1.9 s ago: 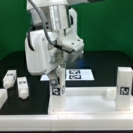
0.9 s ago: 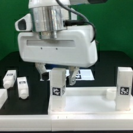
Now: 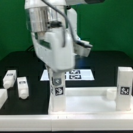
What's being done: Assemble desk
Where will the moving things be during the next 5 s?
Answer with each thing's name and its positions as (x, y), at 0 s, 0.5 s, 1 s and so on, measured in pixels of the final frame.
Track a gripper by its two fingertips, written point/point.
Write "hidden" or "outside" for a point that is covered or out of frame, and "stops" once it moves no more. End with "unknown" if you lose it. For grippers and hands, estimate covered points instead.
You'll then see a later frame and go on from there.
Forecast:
gripper: (52, 80)/(57, 83) (55, 80)/(54, 84) (57, 80)/(52, 84) (67, 67)/(60, 74) (71, 65)/(64, 72) (81, 62)/(80, 70) (84, 71)/(84, 79) (87, 80)/(88, 89) (83, 84)/(82, 91) (85, 88)/(85, 96) (85, 89)/(84, 98)

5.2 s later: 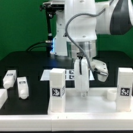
white square desk leg: (58, 91) (56, 89) (61, 85) (76, 84) (105, 79) (120, 71) (115, 66) (110, 62) (108, 65) (106, 67) (105, 71)
white square desk leg: (125, 90) (123, 90) (117, 75) (113, 72) (106, 66) hidden hidden (56, 58) (51, 61) (50, 64) (49, 71)
white tray-shaped desk top: (90, 103) (89, 102) (83, 95) (80, 94) (83, 91) (87, 86) (81, 83) (76, 82) (78, 89) (77, 91) (80, 96)
gripper: (85, 90)/(84, 97) (85, 93)/(85, 94) (71, 85)/(72, 85) (64, 86)/(65, 86) (59, 86)/(61, 86) (63, 88)/(65, 87) (67, 86)/(69, 85) (71, 88)/(72, 87) (77, 98)/(77, 97) (78, 102)/(77, 101) (80, 106)/(80, 105)

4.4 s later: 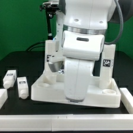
white square desk leg: (107, 66) (103, 71) (108, 73) (108, 75) (111, 77) (114, 78) stops
white square desk leg: (51, 62) (47, 70) (54, 73) (54, 75) (57, 77) (59, 78) (59, 79) stops
white tray-shaped desk top: (76, 90) (79, 96) (82, 98) (82, 100) (86, 102) (90, 103) stops
gripper: (76, 100)/(76, 99) (81, 106)/(80, 105) (85, 108)/(85, 107) (81, 110)/(81, 109) (87, 112)/(87, 111) (93, 113)/(93, 112) (90, 106)/(90, 97) (79, 102)/(90, 93) (30, 89)/(53, 83) (25, 88)/(51, 83) (8, 75)/(32, 70)

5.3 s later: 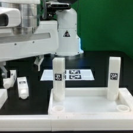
white square desk leg: (23, 87) (23, 87) (23, 87) (23, 87) (23, 87) (28, 86) (35, 84) (41, 82) (43, 81) (44, 81) (47, 79)
gripper: (9, 76)/(32, 71) (12, 75)/(33, 71) (12, 77)/(33, 72) (13, 83)/(33, 78) (13, 90)/(32, 85) (18, 91)/(30, 88) (37, 85)/(46, 83) (41, 85)/(50, 83) (42, 84)/(50, 83) (42, 84)/(50, 83) (42, 81)/(50, 80)

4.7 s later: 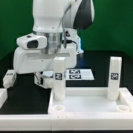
white square desk leg: (45, 80) (49, 78) (56, 77) (59, 77) (62, 77) (58, 78) (51, 79) (49, 79) stops
gripper: (42, 84)/(50, 83) (44, 80)/(52, 79) (55, 80)/(61, 78) (58, 79)/(60, 77) (67, 77)/(65, 75) (65, 78)/(60, 76) (56, 78)/(50, 76) (59, 79)/(47, 75) (53, 73)/(44, 69) (47, 73)/(44, 69) (33, 72)/(43, 68)

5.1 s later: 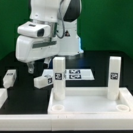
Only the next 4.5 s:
gripper: (33, 72)/(43, 69) (24, 72)/(42, 70) (24, 71)/(43, 71) (28, 71)/(42, 71) (34, 71)/(46, 73) (36, 72)/(48, 73) (33, 76)/(44, 78) (36, 76)/(46, 80) (37, 77)/(47, 81) (39, 79)/(45, 82)

